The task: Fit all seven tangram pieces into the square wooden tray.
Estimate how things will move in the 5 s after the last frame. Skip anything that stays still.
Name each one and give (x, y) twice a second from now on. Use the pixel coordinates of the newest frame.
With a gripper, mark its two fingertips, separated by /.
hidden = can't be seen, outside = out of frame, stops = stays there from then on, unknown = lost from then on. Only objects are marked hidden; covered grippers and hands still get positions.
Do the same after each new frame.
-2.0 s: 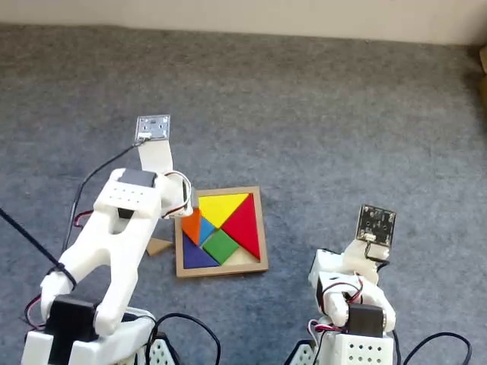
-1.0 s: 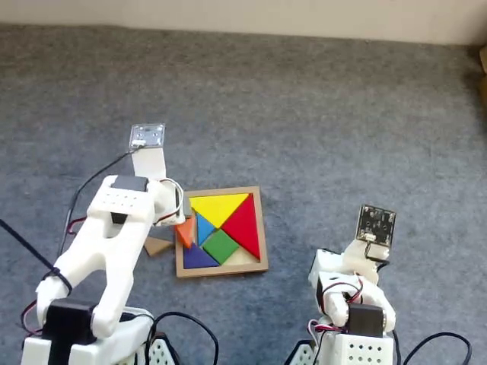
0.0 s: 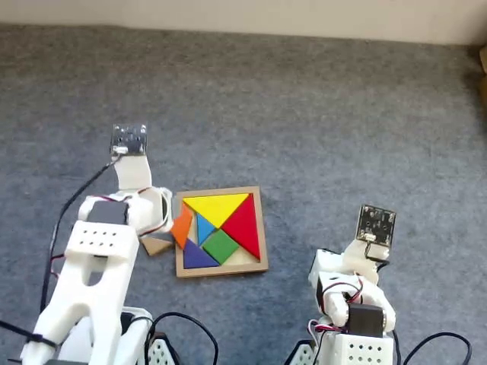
orange parallelogram piece: (181, 225) (181, 224) (178, 222) (175, 220) (169, 220) (168, 219) (168, 218) (170, 218) (170, 220) (173, 222) (186, 224)
square wooden tray: (220, 231) (220, 231) (220, 231) (220, 231) (220, 231) (220, 231) (220, 231) (220, 231) (218, 235) (219, 244) (224, 251)
large yellow triangle piece: (217, 207) (217, 207) (217, 207) (217, 207) (217, 207) (217, 207) (217, 207) (217, 207) (218, 210) (225, 219) (235, 227)
large red triangle piece: (244, 227) (244, 227) (244, 227) (244, 227) (244, 227) (244, 227) (244, 227) (244, 227) (242, 234) (243, 250) (248, 259)
small blue triangle piece: (204, 229) (204, 229) (204, 229) (204, 229) (204, 229) (204, 229) (204, 229) (204, 229) (202, 230) (204, 235) (212, 242)
green square piece: (221, 246) (221, 246) (221, 246) (221, 246) (221, 246) (221, 246) (221, 246) (221, 246) (216, 250) (212, 260) (217, 266)
left gripper: (175, 215)/(155, 220) (174, 230)/(155, 231) (183, 230)/(161, 229) (192, 228)/(168, 226) (194, 222)/(171, 219) (168, 222)/(148, 218) (172, 216)/(153, 213) (180, 219)/(157, 213) (186, 222)/(161, 214) (191, 222)/(170, 214) (201, 226)/(181, 217)

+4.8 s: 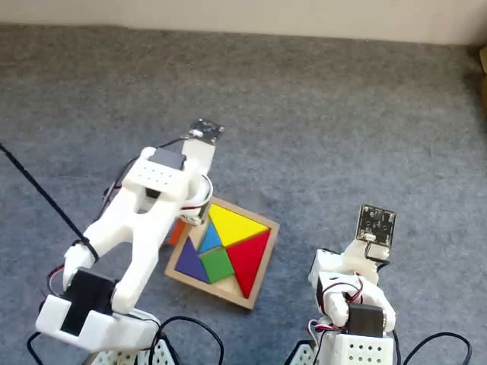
orange parallelogram piece: (180, 224) (194, 226) (195, 226) (198, 228) (201, 231) stops
small tan triangle piece: hidden hidden (149, 243) (149, 243) (149, 243) (149, 243) hidden (149, 243) (148, 240) (144, 236) (137, 234)
left gripper: (197, 224)/(177, 216) (208, 229)/(187, 220) (192, 221)/(174, 215) (189, 228)/(171, 222) (186, 233)/(170, 227) (184, 235)/(166, 229) (170, 251)/(146, 242) (153, 264)/(127, 252) (150, 260)/(124, 249) (153, 244)/(124, 236) (153, 234)/(121, 227)

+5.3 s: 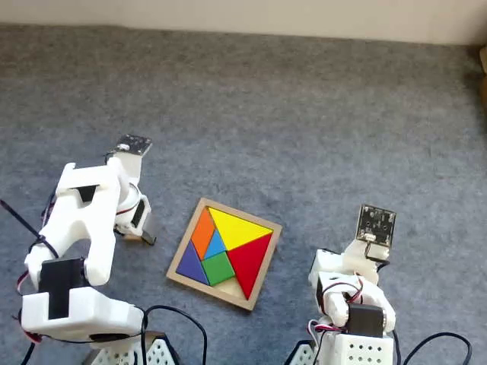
small tan triangle piece: (135, 234) (137, 234) (156, 232) (183, 235) (210, 249) (228, 257) stops
left gripper: (152, 243)/(119, 230) (151, 239)/(128, 229) (169, 234)/(147, 228) (196, 232)/(174, 235) (222, 242)/(202, 249) (249, 240)/(218, 257) (255, 224)/(205, 254) (225, 217)/(176, 245) (202, 209)/(153, 237) (188, 200)/(141, 231) (173, 192)/(129, 226)
right gripper: (323, 252)/(333, 255) (323, 252)/(333, 255) (323, 252)/(333, 255) (323, 252)/(333, 255) (323, 252)/(333, 255) (323, 252)/(333, 255) (323, 252)/(333, 255) (323, 252)/(333, 255) (323, 248)/(333, 251) (323, 238)/(332, 238) (323, 227)/(330, 226)

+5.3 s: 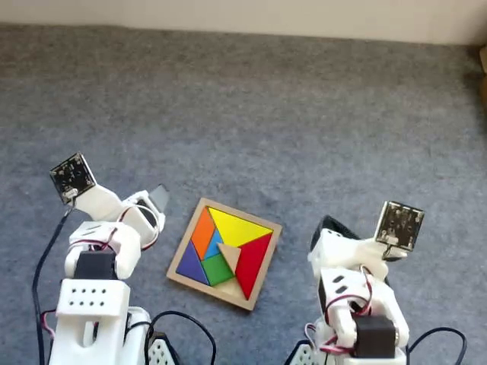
small tan triangle piece: (231, 255) (231, 255) (231, 256) (231, 256) (232, 258) (236, 269) (234, 286) stops
left gripper: (164, 187)/(122, 222) (151, 213)/(126, 220) (145, 223)/(129, 219) (144, 222)/(131, 218) stops
right gripper: (323, 221)/(330, 218) (285, 219)/(292, 217) (259, 228)/(266, 225) (240, 244)/(247, 240) (227, 258)/(233, 253) (231, 268)/(237, 263) (230, 287)/(236, 282) (233, 282)/(239, 277) (240, 266)/(246, 262) (252, 235)/(259, 231) (253, 221)/(259, 219)

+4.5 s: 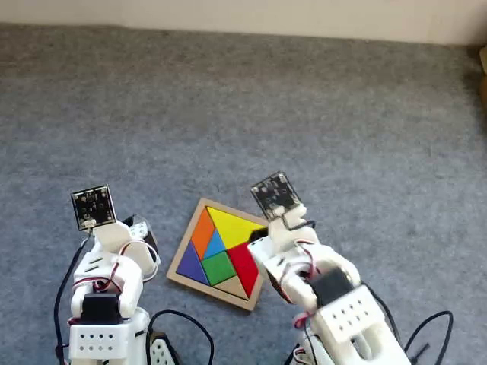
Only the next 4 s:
left gripper: (144, 221)/(133, 217) (144, 221)/(133, 217) (144, 221)/(133, 217) (144, 221)/(133, 217) (144, 221)/(133, 217) (146, 236)/(134, 235) (147, 252)/(135, 252) (148, 261)/(136, 261) (148, 261)/(136, 261)
right gripper: (252, 235)/(259, 231) (253, 221)/(259, 219) (280, 223)/(287, 221) (292, 242)/(300, 241) (293, 260)/(302, 257) stops

